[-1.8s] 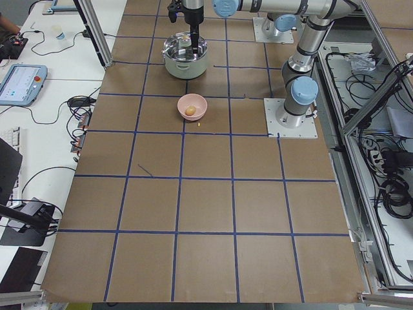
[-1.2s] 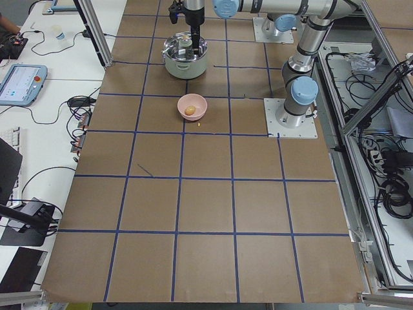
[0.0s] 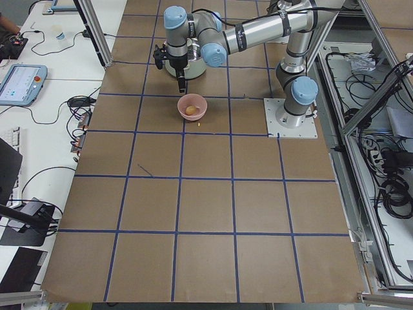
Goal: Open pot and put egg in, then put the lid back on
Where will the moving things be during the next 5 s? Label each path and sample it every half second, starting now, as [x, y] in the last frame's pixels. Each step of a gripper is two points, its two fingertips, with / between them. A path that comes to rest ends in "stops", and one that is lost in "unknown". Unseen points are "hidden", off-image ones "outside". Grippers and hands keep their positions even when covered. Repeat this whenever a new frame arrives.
robot's left gripper: [182, 92]/[180, 79] [178, 96]/[175, 82] [180, 101]/[178, 88] [186, 105]/[182, 92] [193, 109]/[187, 96] [195, 110]/[189, 97] [195, 111]/[189, 98] [194, 112]/[188, 99] [194, 114]/[188, 101] stops

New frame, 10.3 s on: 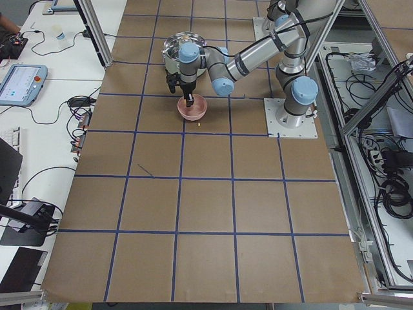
brown egg: [189, 101] [187, 92] [185, 83] [183, 75] [183, 73] [183, 70] [183, 69] [183, 69] [183, 69] [182, 67] [180, 62]
glass pot lid: [185, 45] [185, 45] [185, 45] [185, 45] [185, 45] [185, 45] [185, 45] [185, 44] [185, 43] [188, 31] [194, 18]
robot's left gripper: [189, 107]/[187, 100] [186, 97]/[184, 90] [185, 91]/[183, 84] [183, 79]/[182, 72] [182, 74]/[181, 66] [182, 74]/[180, 67] [182, 74]/[180, 67] [182, 74]/[180, 67] [182, 74]/[180, 66] [181, 73]/[180, 65] [180, 69]/[178, 61]
robot's right gripper: outside outside outside outside [194, 11]/[193, 3] [188, 31]/[187, 22] [185, 43]/[184, 34] [185, 45]/[185, 38] [186, 45]/[185, 40] [187, 27]/[187, 22] outside

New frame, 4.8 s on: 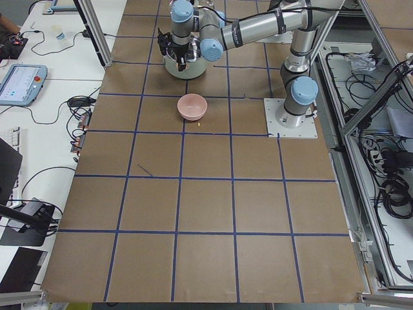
brown egg: [181, 65] [178, 57] [177, 54] [176, 51] [176, 49] [175, 49] [174, 50] [174, 53] stops
glass pot lid: [191, 22] [199, 11] stops
robot's left gripper: [181, 71]/[179, 64] [179, 64]/[176, 56] [177, 57]/[173, 50] [176, 55]/[171, 49] [178, 54]/[173, 48] [179, 55]/[173, 49] [177, 55]/[171, 50] [177, 56]/[171, 50] [178, 53]/[170, 44] [180, 52]/[170, 41] [182, 57]/[172, 44]
robot's right gripper: [192, 7]/[192, 2] outside outside stops

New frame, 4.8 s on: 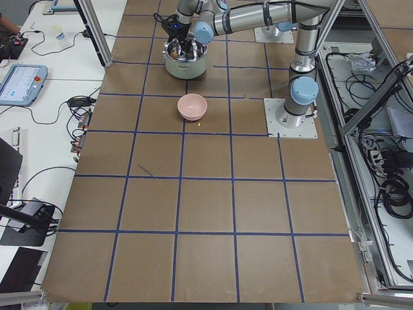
glass pot lid: [200, 9] [200, 10] [199, 11] [199, 12] [189, 33] [187, 40] [186, 44] stops
robot's left gripper: [181, 55]/[170, 43] [186, 58]/[177, 45] [197, 51]/[191, 37] [199, 50]/[199, 36] [195, 50]/[198, 37] [194, 49]/[195, 36] stops
robot's right gripper: outside outside outside [200, 6]/[199, 1] [189, 33]/[189, 28] [188, 39]/[188, 34] [187, 42]/[187, 37] stops

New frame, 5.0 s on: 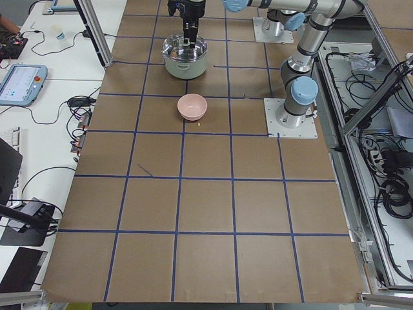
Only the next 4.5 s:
robot's right gripper: [185, 44]/[185, 39] [186, 44]/[185, 39] [186, 44]/[186, 39] [186, 44]/[185, 38] [185, 43]/[185, 37] [184, 41]/[184, 31] [183, 38]/[183, 29] [189, 12]/[190, 3] outside outside

